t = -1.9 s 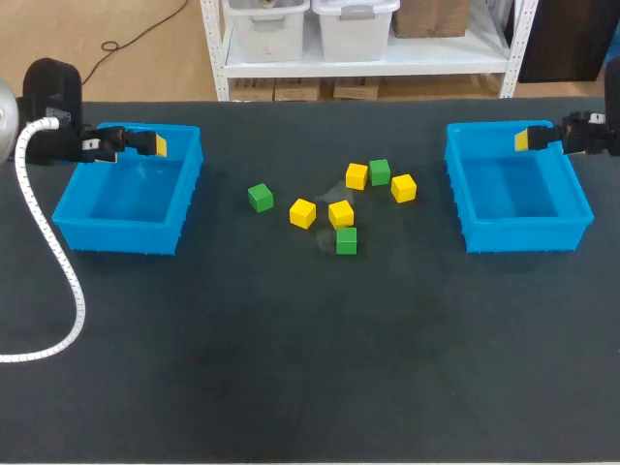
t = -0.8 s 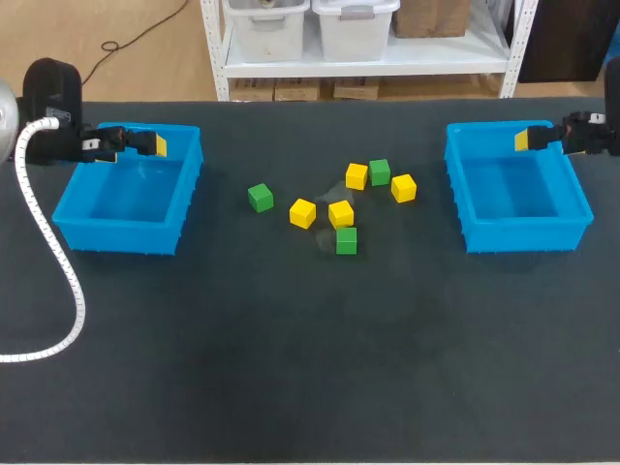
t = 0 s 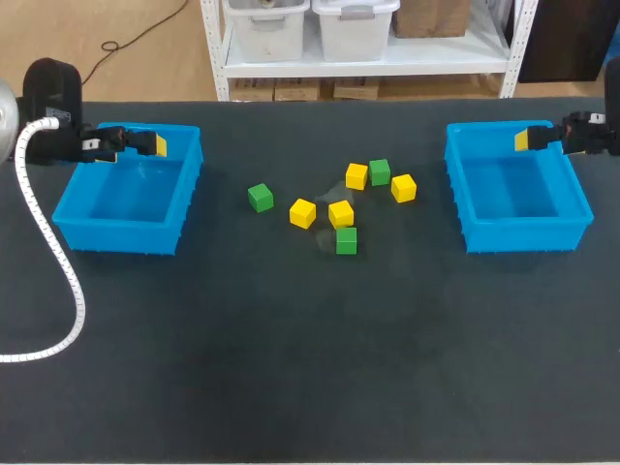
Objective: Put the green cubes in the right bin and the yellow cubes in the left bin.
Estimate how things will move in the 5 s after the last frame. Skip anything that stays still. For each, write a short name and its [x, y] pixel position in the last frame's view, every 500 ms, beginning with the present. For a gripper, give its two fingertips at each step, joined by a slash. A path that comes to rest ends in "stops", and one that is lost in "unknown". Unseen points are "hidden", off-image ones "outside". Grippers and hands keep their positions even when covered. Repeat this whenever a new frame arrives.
green cube: [346, 241] [346, 241] [346, 241] [346, 241] [346, 241] [346, 241] [346, 241] [346, 241] [366, 221] [435, 152] [491, 135]
robot's right gripper: [520, 145]/[564, 148] [504, 134]/[548, 130] [421, 147]/[469, 132] [351, 200]/[402, 180] [334, 234]/[388, 211] [330, 256]/[383, 234] [329, 259]/[383, 244] [329, 248]/[376, 238] [342, 234]/[360, 231] [388, 143]/[409, 139] [498, 142]/[519, 147]

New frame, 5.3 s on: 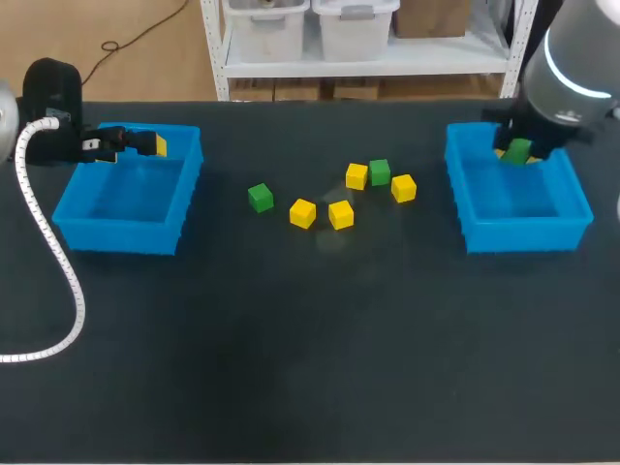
green cube: [517, 152] [490, 215] [488, 229] hidden hidden hidden hidden hidden hidden hidden hidden
green cube: [261, 198] [261, 198] [261, 198] [261, 198] [261, 198] [261, 198] [261, 198] [261, 198] [261, 198] [262, 194] [286, 168]
robot's right gripper: [505, 153]/[526, 158] [479, 130]/[531, 140] [372, 68]/[436, 57] [279, 125]/[328, 93] [262, 161]/[306, 131] [253, 200]/[293, 168] [250, 188]/[291, 156] [255, 205]/[296, 174] [244, 211]/[283, 181] [251, 209]/[281, 189] [261, 171]/[276, 162]

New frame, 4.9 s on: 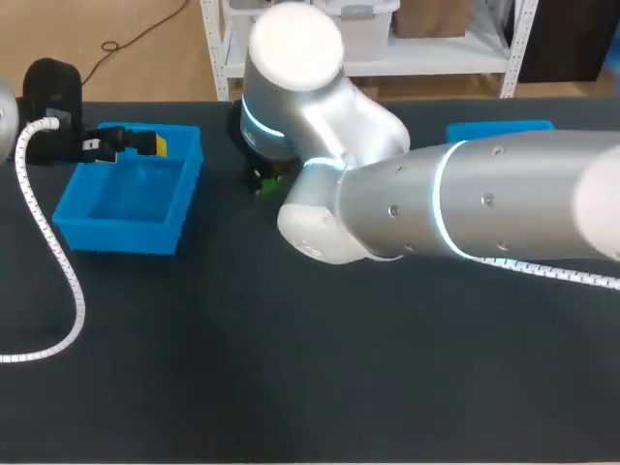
green cube: [267, 181] [361, 114] [422, 130] [482, 145] [468, 171] [468, 171] hidden hidden hidden hidden hidden
robot's right gripper: [258, 186]/[273, 177] [344, 119]/[362, 114] [453, 120]/[473, 119] [489, 146]/[509, 146] [470, 133]/[523, 132] [428, 74]/[482, 49] [378, 118]/[414, 75] [382, 166]/[394, 114] [381, 181]/[377, 134] [382, 188]/[381, 146] [381, 195]/[383, 154]

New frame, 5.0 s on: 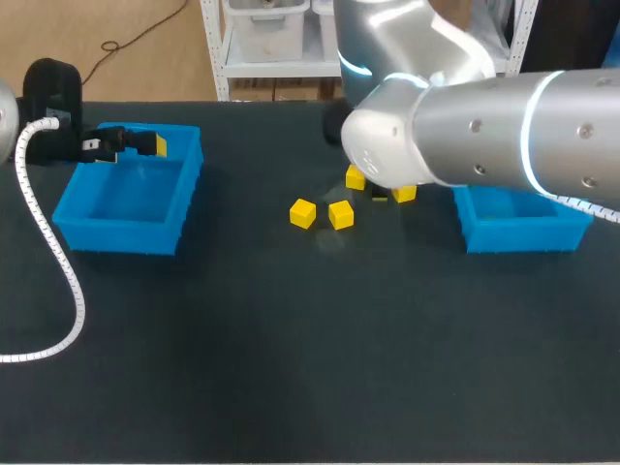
green cube: hidden hidden hidden [422, 108] [489, 121] [491, 149] [489, 166] [485, 185] [481, 204] stops
robot's left gripper: [116, 158]/[162, 152] [116, 158]/[162, 152] [116, 158]/[162, 152] [116, 158]/[162, 152] [116, 158]/[162, 152] [116, 158]/[162, 152] [116, 158]/[162, 152] [115, 158]/[161, 152] [147, 124]/[193, 137] [213, 125]/[256, 144] [246, 142]/[287, 168]
robot's right gripper: [381, 195]/[383, 154] [380, 198]/[385, 165] [377, 170]/[381, 154] [420, 109]/[431, 94] [490, 134]/[508, 126] [492, 152]/[511, 147] [482, 155]/[513, 148] [471, 158]/[524, 146] stops

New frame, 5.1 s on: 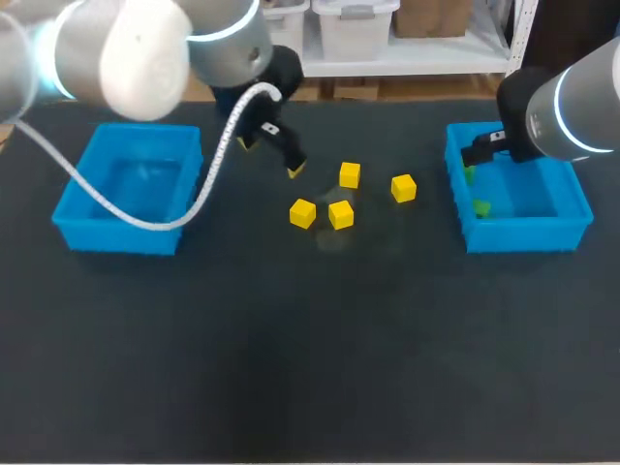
yellow cube: [302, 213] [302, 213] [302, 213] [302, 213] [299, 212] [262, 172] [182, 161] [137, 190] [141, 207] stops
robot's left gripper: [250, 147]/[291, 172] [277, 173]/[314, 199] [281, 193]/[319, 220] [277, 206]/[316, 232] [285, 207]/[309, 221] [269, 183]/[284, 190] [166, 143]/[185, 148] [103, 186]/[134, 187] [160, 160]/[212, 163] [260, 164]/[303, 185] [310, 171]/[334, 207]

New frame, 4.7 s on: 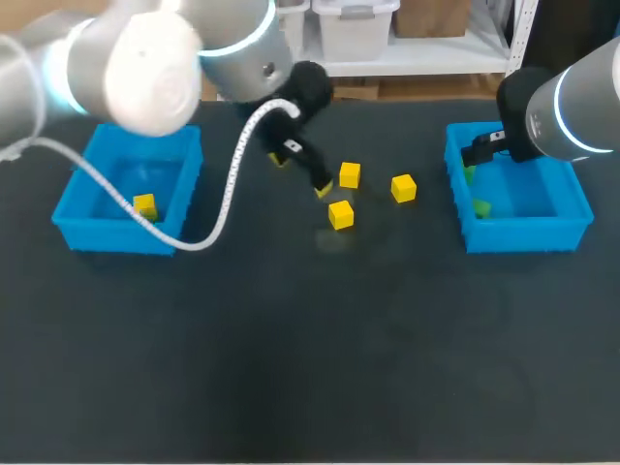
yellow cube: [341, 215] [341, 215] [341, 215] [339, 214] [329, 206] [291, 171] [180, 150] [116, 213] [101, 224] [95, 229] [95, 229]
robot's left gripper: [284, 164]/[321, 192] [317, 178]/[331, 217] [317, 189]/[337, 223] [323, 194]/[346, 226] [330, 203]/[340, 214] [291, 170]/[303, 180] [178, 143]/[195, 149] [117, 179]/[155, 184] [175, 146]/[226, 160] [252, 154]/[298, 167] [306, 148]/[350, 165]

